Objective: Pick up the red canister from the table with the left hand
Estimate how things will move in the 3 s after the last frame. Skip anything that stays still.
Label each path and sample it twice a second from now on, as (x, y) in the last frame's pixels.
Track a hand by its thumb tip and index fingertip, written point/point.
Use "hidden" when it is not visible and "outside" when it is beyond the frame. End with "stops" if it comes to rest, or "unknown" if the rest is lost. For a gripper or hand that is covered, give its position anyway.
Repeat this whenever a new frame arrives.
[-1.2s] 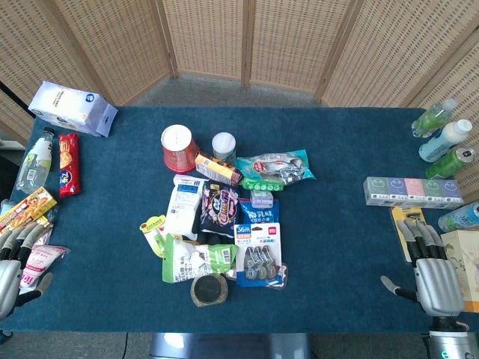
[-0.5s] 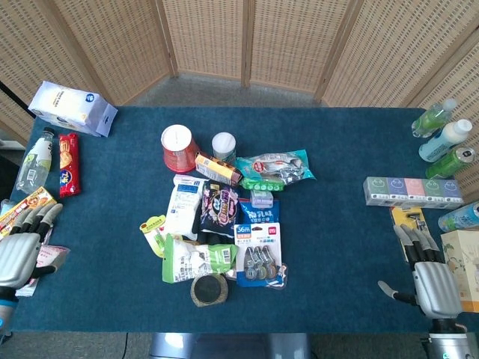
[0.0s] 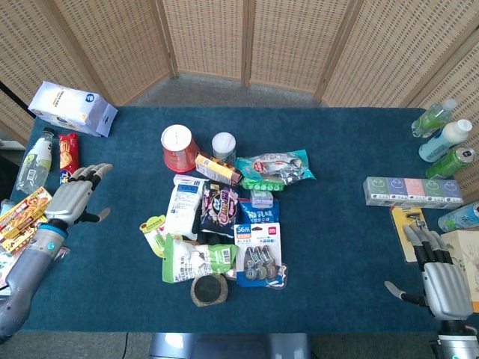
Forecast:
red canister with white top: (180, 149) (180, 149) (180, 149) (180, 149) (179, 149) (165, 143) (150, 135)
left robot hand: (109, 209)/(112, 166) (139, 182)/(142, 137) (163, 168)/(164, 121) (178, 162)/(181, 118) (182, 160)/(184, 123) (168, 157)/(165, 116) (155, 153)/(148, 104)
right robot hand: (385, 282)/(404, 226) (403, 282)/(425, 226) (418, 288)/(452, 234) (431, 292)/(471, 240) (436, 295)/(476, 243) (422, 291)/(460, 239) (409, 289)/(441, 237)

